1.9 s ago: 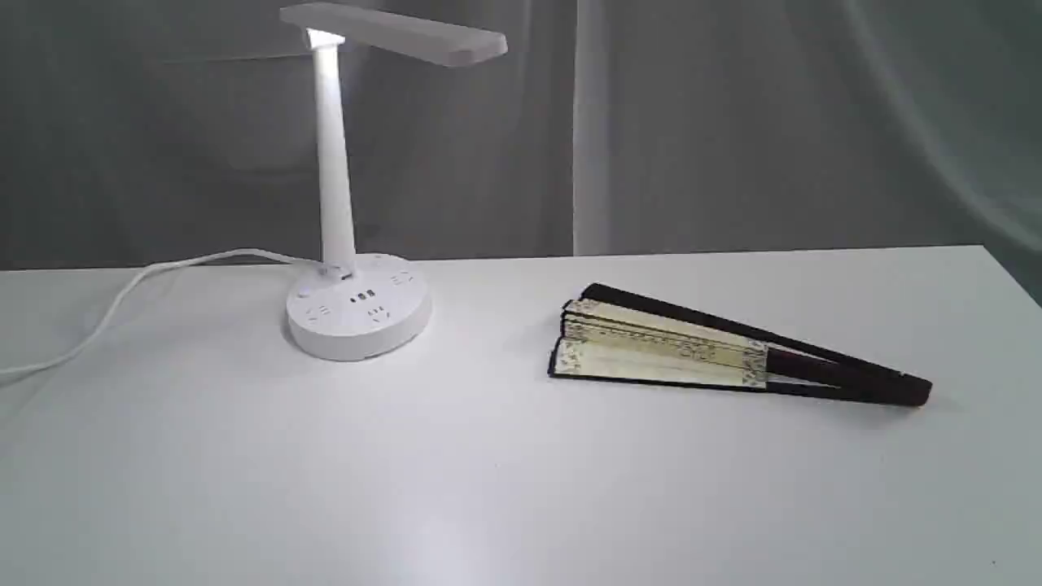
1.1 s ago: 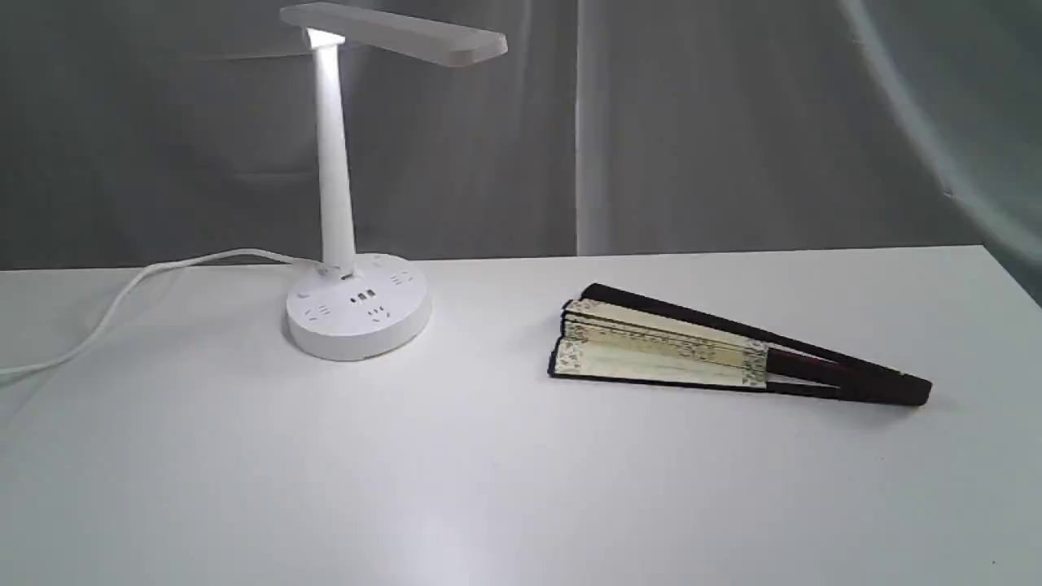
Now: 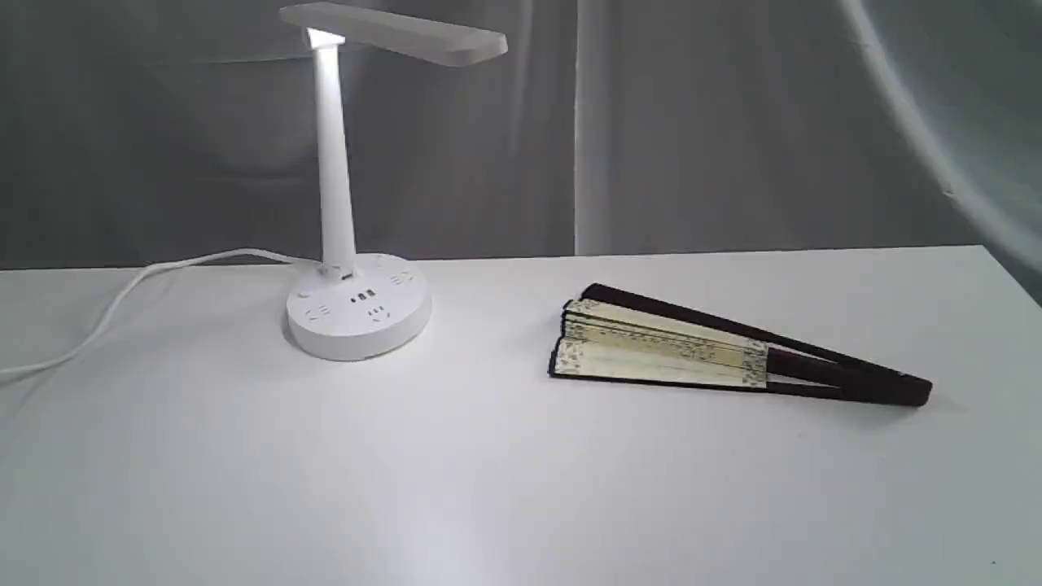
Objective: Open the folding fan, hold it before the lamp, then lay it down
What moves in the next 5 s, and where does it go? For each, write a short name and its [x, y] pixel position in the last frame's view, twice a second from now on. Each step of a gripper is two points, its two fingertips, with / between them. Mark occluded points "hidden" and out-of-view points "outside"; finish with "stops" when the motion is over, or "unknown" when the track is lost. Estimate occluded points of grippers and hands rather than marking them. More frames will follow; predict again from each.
robot's left gripper: outside outside outside outside outside [11, 529]/[19, 528] [49, 445]/[56, 444] [154, 487]/[160, 488] [170, 473]/[176, 473] stops
robot's right gripper: outside outside outside outside [991, 413]/[991, 413] [972, 429]/[987, 431] [914, 361]/[959, 367] [827, 338]/[864, 344] [786, 323]/[839, 328] [795, 349]/[845, 338] [756, 340]/[806, 341]

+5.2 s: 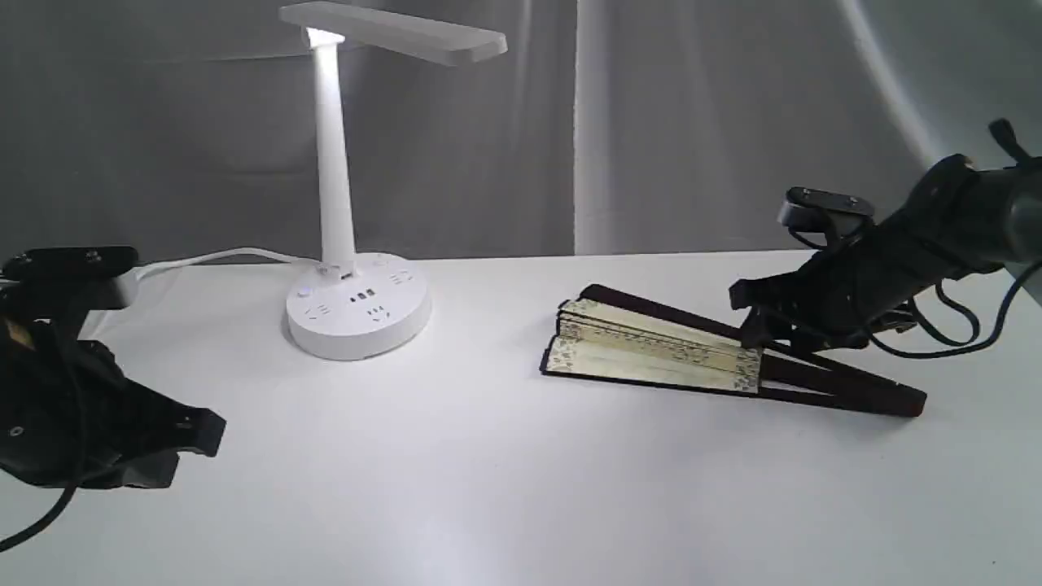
cream paper folding fan: [705, 353] [687, 382] [679, 385] [673, 383] [667, 377] [664, 358] [668, 319] [664, 286] [660, 316] [658, 333] [659, 323]
robot's left gripper: [171, 472]/[177, 473] [171, 472]/[177, 473] [171, 472]/[177, 473] [171, 472]/[177, 473] [171, 472]/[177, 473] [181, 472]/[187, 472] [222, 462]/[227, 462] [306, 409]/[342, 409] [263, 367]/[287, 372] [292, 398]/[292, 398] [379, 348]/[379, 348]
robot's right gripper: [742, 344]/[791, 351] [725, 376]/[773, 389] [711, 388]/[754, 410] [693, 389]/[729, 416] [703, 396]/[714, 404] [687, 384]/[692, 388] [693, 314]/[697, 318] [687, 307]/[691, 312] [690, 341]/[693, 346] [686, 360]/[690, 366] [689, 350]/[692, 356]

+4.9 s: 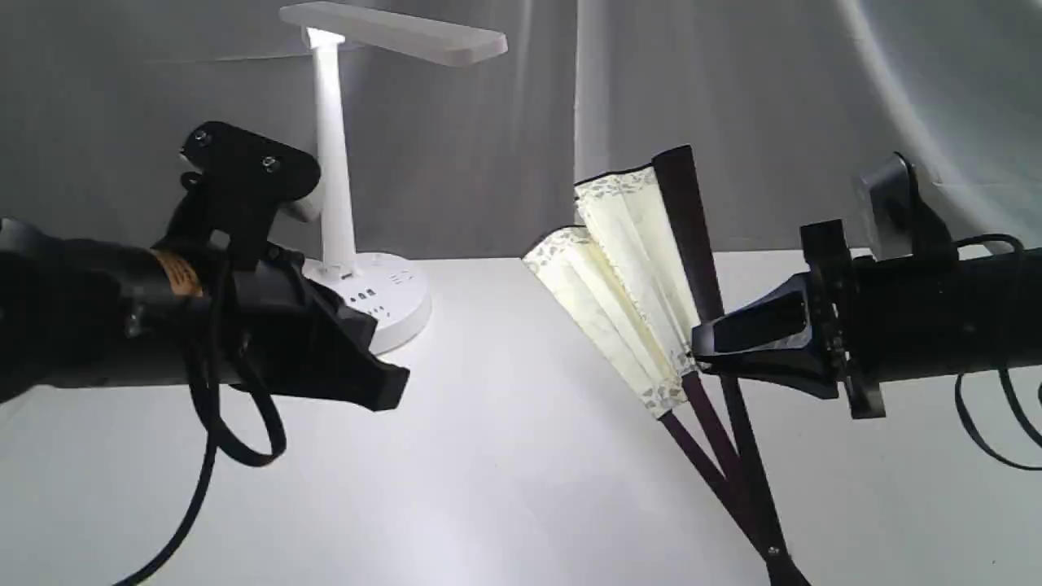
cream paper folding fan: [659, 324] [659, 322] [659, 322] [659, 321] [658, 319] [658, 319] [658, 319] [658, 320] [658, 321] [671, 348] [670, 347]
robot's left gripper: [376, 340]/[376, 340] [357, 348]/[357, 348] [362, 335]/[362, 335] [416, 370]/[421, 370] [411, 434]/[455, 407] [472, 403]/[500, 354] [552, 372]/[552, 308] [603, 342]/[598, 278] [601, 297]/[601, 291] [609, 301]/[608, 298] [635, 311]/[635, 308]
robot's right gripper: [689, 351]/[692, 357] [689, 350]/[692, 356] [690, 353]/[693, 358] [690, 353]/[693, 359] [690, 353]/[693, 359] [690, 353]/[693, 359] [690, 353]/[693, 359] [691, 357]/[694, 363] [691, 359]/[695, 364] [684, 335]/[694, 354] [686, 277]/[705, 317]

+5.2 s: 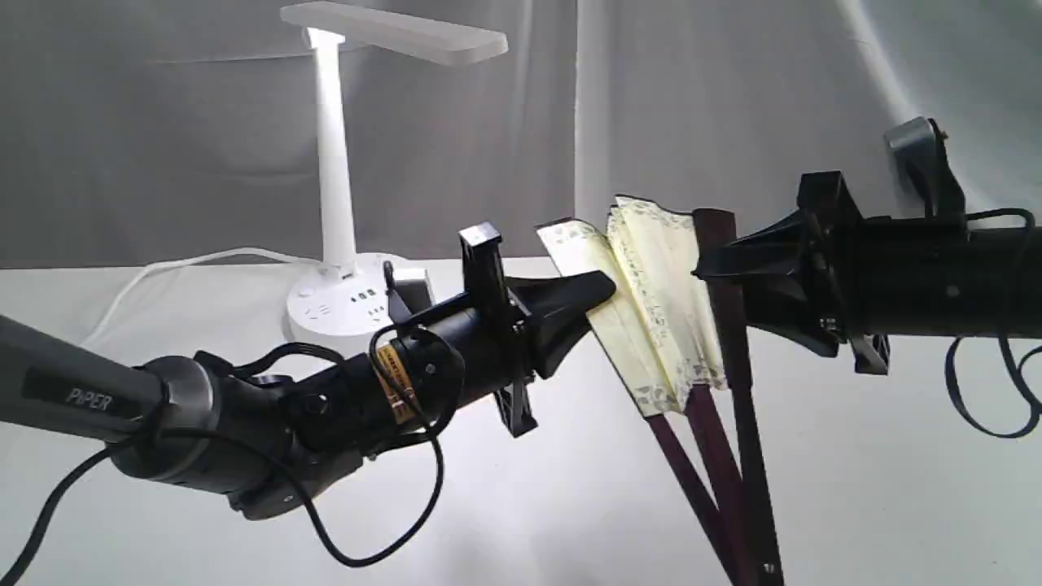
cream paper folding fan: [669, 347] [666, 337] [665, 334] [659, 324] [647, 310] [628, 289] [613, 271] [606, 270] [619, 308] [626, 321] [635, 322]
robot's left gripper: [616, 296]/[616, 293] [613, 294]/[613, 292] [611, 292]/[611, 290] [592, 283]/[592, 280] [530, 268]/[530, 266] [470, 294]/[469, 291] [388, 308]/[387, 306] [380, 335]/[380, 333] [401, 410]/[400, 408] [399, 455]/[398, 453] [417, 456]/[416, 454]
robot's right gripper: [693, 267]/[714, 306] [706, 258]/[711, 269] [708, 256]/[713, 267] [717, 240]/[722, 251] [750, 222]/[754, 234] [764, 223]/[767, 234] [847, 205]/[850, 217] [872, 197]/[874, 209] [890, 201]/[892, 213] [908, 208]/[910, 220] [973, 203]/[975, 215]

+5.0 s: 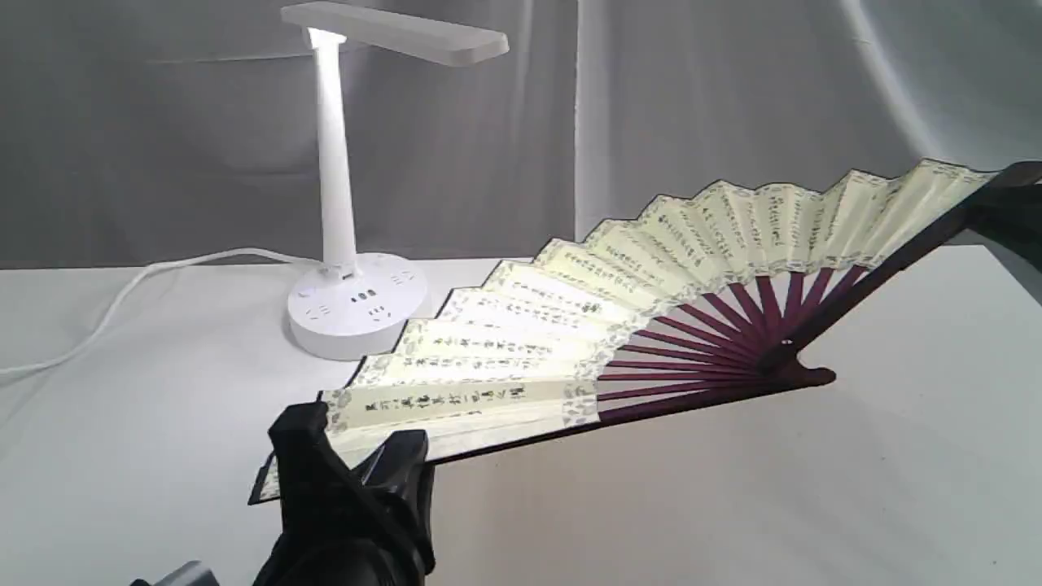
cream paper folding fan: [635, 322] [611, 280] [587, 239] [564, 196] [543, 151] [529, 124] [520, 109] [513, 96] stops
robot's left gripper: [417, 456]/[416, 454] [397, 434]/[396, 431] [366, 396]/[364, 393] [316, 312]/[315, 309] [276, 244]/[274, 241] [260, 203]/[257, 200] [255, 196]/[252, 192] stops
robot's right gripper: [973, 203]/[975, 215] [970, 196]/[972, 209] [939, 176]/[940, 189] [884, 54]/[885, 68] [879, 20]/[879, 35] outside stops

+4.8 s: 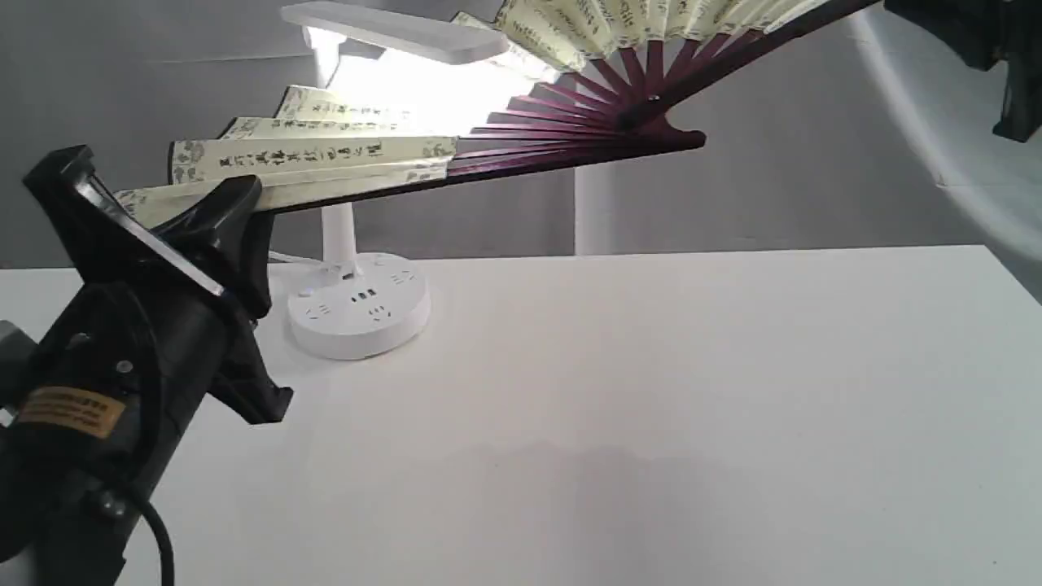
cream paper folding fan: [515, 96] [516, 97] [524, 112] [558, 181] [581, 247] [604, 317] [632, 343] [635, 355] [637, 363] [637, 370] [623, 393]
robot's left gripper: [256, 195]/[253, 192] [257, 196]/[254, 193] [258, 198]/[255, 194] [291, 254]/[289, 251] [333, 324]/[333, 322] [372, 395]/[372, 392] [410, 413]/[410, 411] [416, 430]/[415, 427] [416, 430]/[415, 427] [416, 454]/[415, 452] [417, 477]/[412, 435]
robot's right gripper: outside outside outside [883, 92]/[884, 106] [887, 166]/[890, 179] [892, 244]/[896, 256] [888, 292]/[893, 303] [894, 304]/[899, 315] [897, 305]/[902, 316] [899, 309]/[904, 320] [898, 307]/[914, 335]

